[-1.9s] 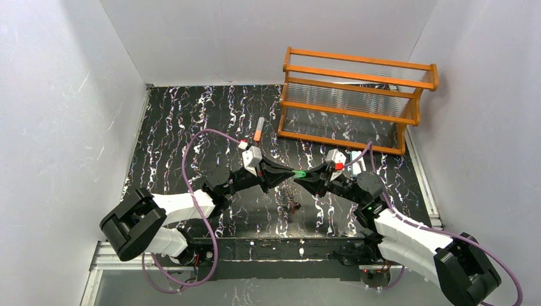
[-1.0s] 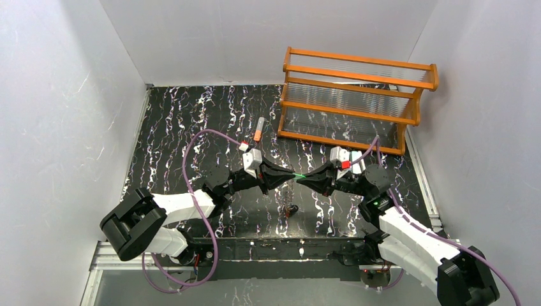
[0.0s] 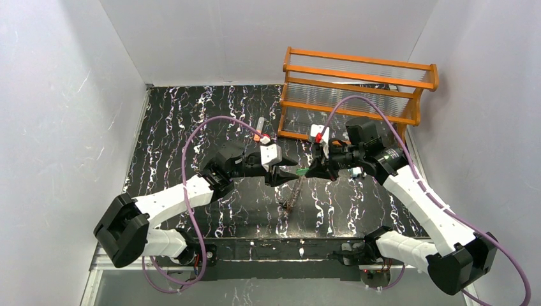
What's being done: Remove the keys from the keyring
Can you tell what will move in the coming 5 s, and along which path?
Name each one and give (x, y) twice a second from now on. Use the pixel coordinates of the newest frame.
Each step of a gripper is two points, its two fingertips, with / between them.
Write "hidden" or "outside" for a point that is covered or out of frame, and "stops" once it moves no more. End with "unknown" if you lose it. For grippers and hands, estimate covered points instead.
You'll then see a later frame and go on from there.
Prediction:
robot's left gripper: (298, 165)/(300, 176) (305, 175)/(305, 181) (307, 178)/(306, 181) (305, 178)/(305, 179) (302, 174)/(302, 176) (303, 171)/(304, 173) (304, 171)/(304, 173) (304, 170)/(304, 172) (302, 167)/(303, 168) (300, 165)/(300, 166) (297, 166)/(298, 167)
robot's right gripper: (305, 173)/(305, 173) (305, 177)/(305, 177) (305, 180)/(305, 180) (304, 180)/(305, 172) (302, 188)/(306, 176) (296, 185)/(298, 176) (296, 179)/(296, 178) (296, 177)/(296, 177) (297, 178)/(297, 178) (298, 177)/(298, 177) (302, 174)/(302, 174)

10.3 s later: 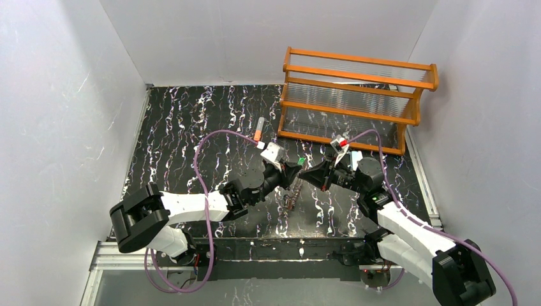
green-headed key: (301, 162) (302, 160) (301, 162) (300, 164) (295, 167) (295, 170) (296, 171) (297, 172) (299, 176) stops
black-headed key: (287, 200) (287, 201) (288, 198) (292, 202) (296, 207) (295, 210) (296, 209) (296, 210) (298, 210) stops
robot's left gripper: (300, 164)/(301, 165) (300, 162)/(301, 163) (299, 165)/(300, 165) (299, 166)/(300, 166) (293, 169)/(294, 170) (293, 171)/(295, 172) (294, 173)/(296, 174) (295, 174)/(297, 175) (298, 176)/(299, 178) stops
robot's right gripper: (299, 173)/(299, 173) (301, 172)/(301, 172) (307, 168)/(307, 168) (310, 169)/(310, 169) (309, 170)/(309, 170) (303, 184)/(306, 174) (300, 185)/(302, 172) (300, 182)/(303, 171) (296, 188)/(296, 178) (295, 187)/(293, 180) (293, 183)/(293, 183)

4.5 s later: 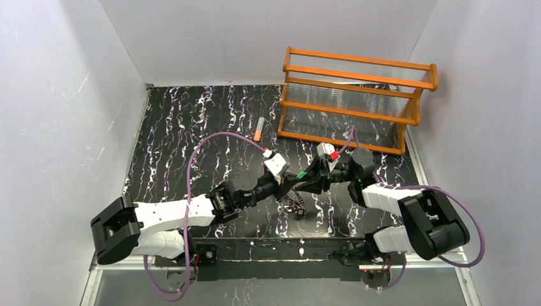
green-headed key: (301, 176) (301, 176) (294, 170) (292, 168) (291, 166) (289, 165) (287, 163) (285, 163) (288, 167) (289, 170) (284, 169)
large metal keyring disc: (295, 197) (295, 198) (292, 194) (292, 194) (290, 194) (287, 194) (286, 191) (289, 189) (296, 194) (296, 198) (291, 200)
black-headed key: (299, 212) (300, 212) (295, 211) (286, 213) (283, 214) (282, 213) (276, 208) (269, 200) (272, 203) (274, 208) (280, 219)
robot's left gripper: (299, 177)/(300, 178) (299, 177)/(300, 178) (292, 170)/(294, 171) (288, 168)/(289, 169) (295, 168)/(296, 169) (290, 168)/(292, 169) (284, 163)/(286, 163) (283, 164)/(285, 165) (287, 169)/(288, 169) (286, 177)/(287, 177) (282, 174)/(283, 174)
robot's right gripper: (294, 187)/(293, 180) (293, 183)/(293, 183) (293, 181)/(293, 181) (294, 180)/(294, 180) (290, 181)/(290, 181) (286, 182)/(286, 182) (287, 180)/(287, 180) (288, 181)/(288, 181) (291, 182)/(291, 182) (292, 178)/(292, 178) (292, 178)/(295, 169)

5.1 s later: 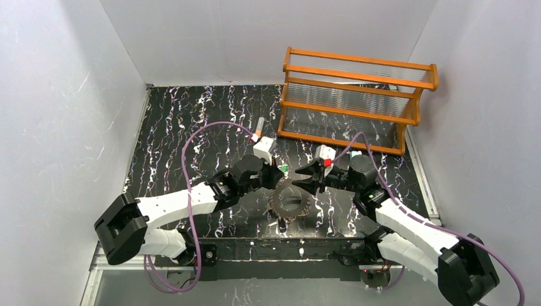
green-headed key: (283, 169) (285, 168) (286, 168) (286, 167) (284, 166) (285, 168) (288, 173) (288, 180) (289, 182) (288, 185) (287, 188)
large metal keyring disc: (290, 200) (289, 198) (289, 197) (289, 197) (288, 193) (286, 190) (288, 191) (290, 190) (291, 192) (290, 195) (291, 197)
black-headed key: (281, 222) (280, 219) (279, 219) (277, 216) (272, 208) (272, 204) (275, 210) (279, 210) (280, 211) (280, 214) (278, 216)
robot's left gripper: (282, 172)/(283, 173) (283, 170)/(285, 171) (285, 171)/(286, 171) (285, 171)/(286, 171) (279, 168)/(281, 168) (287, 173)/(288, 173) (288, 173)/(289, 174) (270, 163)/(280, 168) (285, 176)/(289, 185) (289, 181)/(291, 191) (291, 186)/(291, 195)
robot's right gripper: (292, 181)/(295, 171) (286, 187)/(288, 176) (282, 185)/(283, 176) (280, 181)/(280, 181) (285, 179)/(285, 179) (289, 178)/(289, 178) (291, 177)/(291, 177) (293, 174)/(293, 174) (294, 179)/(294, 179) (292, 184)/(292, 184) (292, 185)/(292, 185)

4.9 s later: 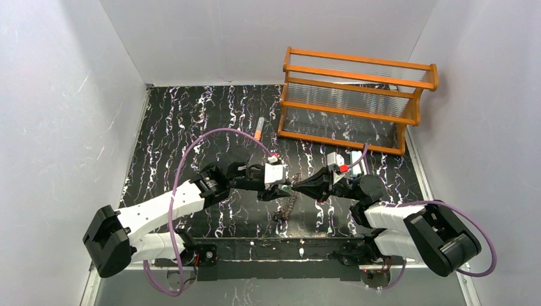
green-headed key: (287, 188) (287, 189) (286, 192) (274, 188) (268, 188) (270, 186) (270, 180) (271, 184) (269, 182) (274, 176) (276, 175)
large metal keyring disc: (291, 197) (291, 197) (290, 195) (286, 192) (282, 189) (279, 187) (274, 185) (273, 182) (273, 179) stops
black-headed key: (278, 216) (277, 216) (281, 216) (289, 208) (285, 210) (285, 206) (278, 200) (261, 191) (258, 187) (262, 184) (263, 186)
robot's left gripper: (291, 185)/(291, 195) (292, 187)/(292, 193) (291, 184)/(291, 186) (279, 180)/(280, 180) (274, 185)/(275, 186) (274, 175)/(276, 175) (273, 170)/(274, 170) (274, 175)/(276, 175) (271, 173)/(273, 173) (276, 161)/(278, 161) (278, 164)/(280, 163)
robot's right gripper: (292, 185)/(292, 185) (291, 187)/(291, 187) (292, 185)/(292, 182) (285, 191)/(289, 176) (280, 196)/(283, 183) (274, 193)/(279, 179) (269, 195)/(276, 182) (281, 180)/(288, 169) (277, 182)/(283, 169) (270, 184)/(278, 174) (271, 177)/(280, 170)

